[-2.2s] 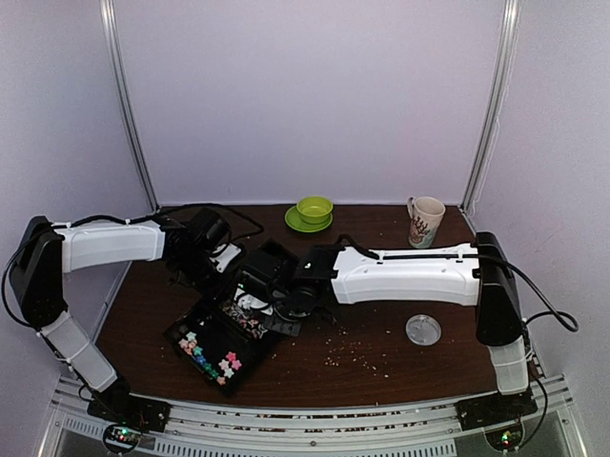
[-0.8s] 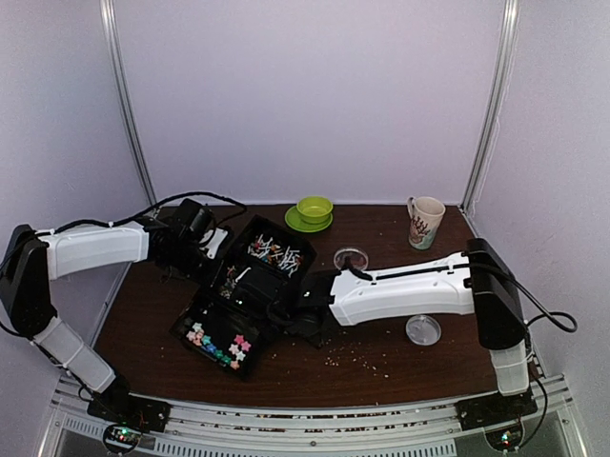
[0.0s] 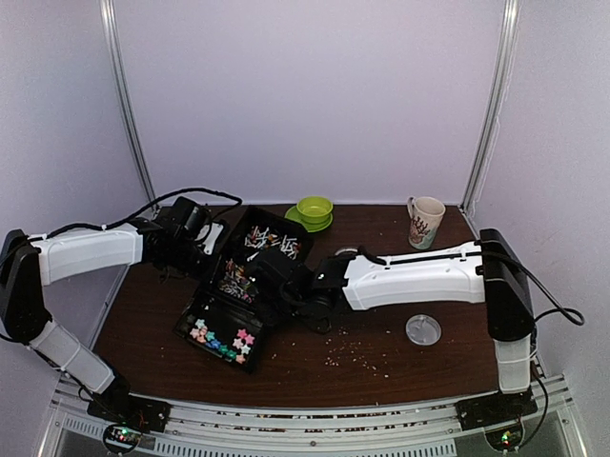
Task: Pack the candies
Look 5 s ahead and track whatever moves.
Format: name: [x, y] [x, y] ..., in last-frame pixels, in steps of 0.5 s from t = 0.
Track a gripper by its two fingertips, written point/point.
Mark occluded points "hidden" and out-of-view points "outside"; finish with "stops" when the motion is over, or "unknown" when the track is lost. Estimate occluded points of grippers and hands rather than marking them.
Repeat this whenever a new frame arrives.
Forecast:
black three-compartment candy bin: [245, 288] [244, 294] [247, 295] [245, 294] [244, 295] [245, 296] [247, 297] [248, 293] [243, 293] [238, 298] [238, 298]
metal scoop: hidden hidden hidden hidden [252, 288] [253, 287] [255, 283] [265, 279] [285, 273] [319, 262] [360, 246]
robot's left gripper: [223, 275]/[225, 276] [221, 284]/[223, 285] [226, 281]/[229, 281] [225, 280]/[228, 281] [223, 279]/[225, 280] [223, 280]/[225, 280] [226, 282]/[228, 283] [223, 280]/[226, 280] [218, 281]/[221, 282] stops
robot's right gripper: [268, 296]/[271, 295] [270, 306]/[272, 303] [268, 303]/[270, 300] [270, 302]/[272, 300] [267, 305]/[269, 303] [269, 304]/[271, 302] [269, 302]/[272, 300] [279, 300]/[281, 298] [302, 284]/[304, 282] [332, 272]/[334, 270] [380, 258]/[382, 256]

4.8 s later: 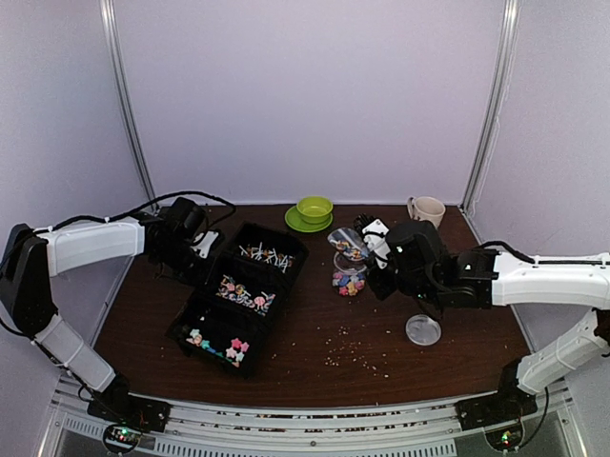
metal scoop: [354, 247] [374, 246] [374, 252] [368, 252] [363, 253] [358, 254] [356, 254] [356, 252] [351, 250] [325, 266] [309, 281]
robot's right gripper: [366, 260]/[369, 259] [390, 252]/[393, 250] [388, 262]/[390, 260] [388, 261]/[390, 259] [385, 265]/[387, 262] [384, 261]/[386, 259] [377, 261]/[379, 258] [380, 255]/[382, 252] [373, 250]/[375, 247] [344, 271]/[346, 268] [329, 282]/[330, 279]

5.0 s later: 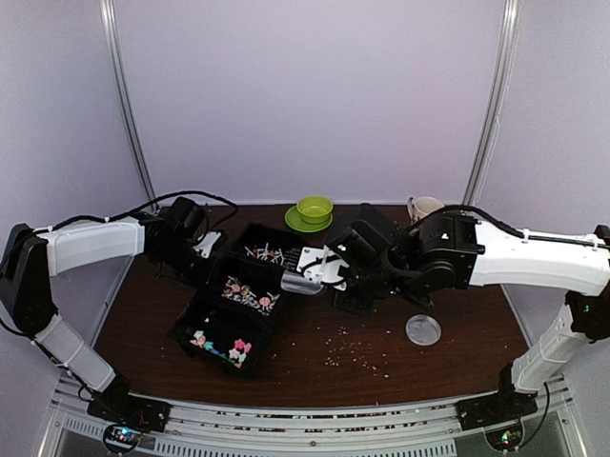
black three-compartment candy bin: [242, 299] [255, 302] [257, 303] [249, 308] [246, 310] [244, 313] [243, 313] [239, 311] [241, 310] stops
metal scoop: [308, 282] [311, 258] [310, 267] [301, 286] [282, 298] [262, 310] hidden hidden hidden hidden hidden
robot's left gripper: [221, 286]/[223, 287] [245, 299]/[246, 299] [242, 298]/[244, 298] [229, 300]/[232, 300] [228, 298]/[230, 298] [226, 297]/[228, 298] [226, 295]/[228, 296] [222, 291]/[225, 292] [225, 293]/[227, 294] [228, 290]/[230, 291] [227, 289]/[230, 289]
robot's right gripper: [329, 283]/[330, 279] [335, 254]/[337, 251] [330, 265]/[332, 262] [327, 292]/[328, 289] [320, 308]/[321, 305] [305, 313]/[306, 310] [291, 313]/[291, 310] [284, 313]/[284, 310] [278, 305]/[279, 302] [299, 300]/[300, 297] [292, 303]/[292, 300]

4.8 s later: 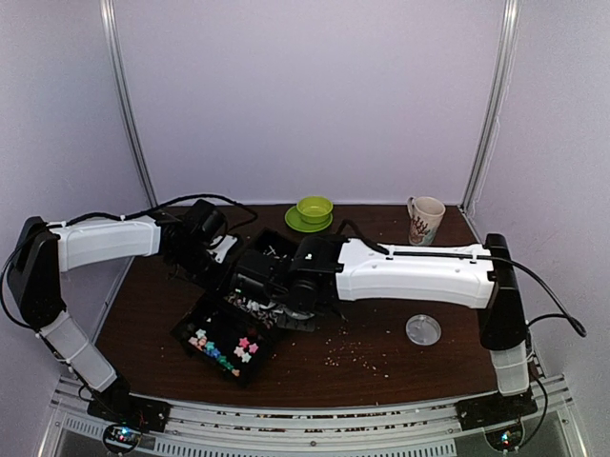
metal scoop: hidden hidden hidden [244, 300] [245, 298] [252, 299] [257, 298] [263, 294] [265, 290] [267, 287] [274, 274]
robot's left gripper: [227, 289]/[230, 290] [227, 290]/[229, 291] [222, 294]/[224, 295] [218, 289]/[221, 290] [213, 287]/[216, 288] [215, 288]/[217, 288] [216, 285]/[218, 286] stops
robot's right gripper: [299, 301]/[300, 298] [285, 303]/[286, 300] [266, 305]/[267, 302] [258, 304]/[260, 302] [257, 306]/[259, 304] [261, 308]/[262, 307] [267, 309]/[269, 307] [274, 307]/[276, 305] [278, 304]/[280, 302] [284, 302]/[286, 300] [291, 291]/[293, 289]

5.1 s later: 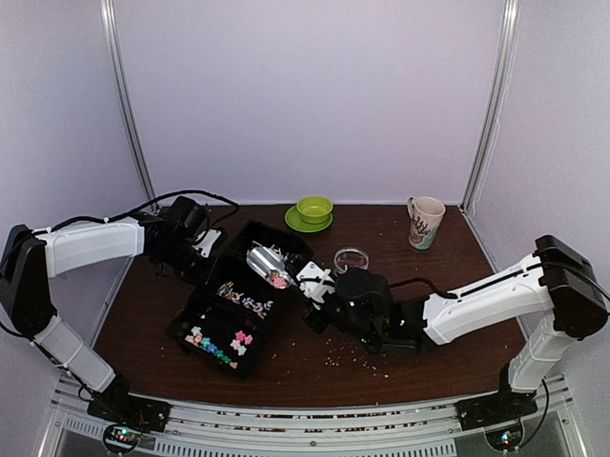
black three-compartment candy bin: [239, 297] [239, 297] [239, 297] [238, 299] [238, 299] [239, 298] [239, 297] [239, 297] [243, 303] [245, 310] [246, 314]
metal scoop: [275, 271] [326, 250] [357, 252] [364, 257] [365, 257] [361, 256] [358, 257] [355, 258] [350, 244] [326, 254] [302, 275]
robot's left gripper: [217, 283]/[220, 283] [217, 283]/[220, 283] [217, 283]/[220, 284] [217, 284]/[219, 284] [217, 284]/[219, 285] [217, 282]/[220, 282] [217, 282]/[220, 283] [217, 282]/[220, 283] [220, 286]/[222, 287] [229, 297]/[232, 298] [229, 295]/[231, 297]
robot's right gripper: [294, 287]/[296, 284] [347, 265]/[349, 263] [378, 263]/[380, 261] [386, 267]/[388, 265] [382, 266]/[384, 263] [383, 261]/[385, 258] [379, 261]/[381, 259] [380, 256]/[381, 253] [375, 246]/[376, 243] [347, 265]/[348, 262] [331, 281]/[332, 279]

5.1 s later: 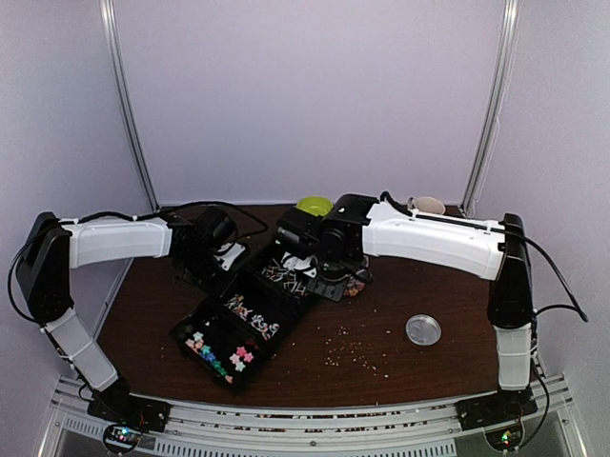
metal scoop: [300, 277] [290, 281] [283, 277] [276, 270] [272, 269] [280, 274] [286, 272] [293, 262] [308, 255] [320, 239] [336, 232]
robot's right gripper: [331, 283]/[332, 280] [327, 287]/[328, 284] [314, 286]/[315, 283] [293, 282]/[295, 280] [282, 285]/[284, 283] [290, 292]/[292, 290] [299, 290]/[300, 288] [307, 274]/[309, 273] [322, 270]/[324, 268] [330, 257]/[332, 255] [366, 248]/[368, 246]

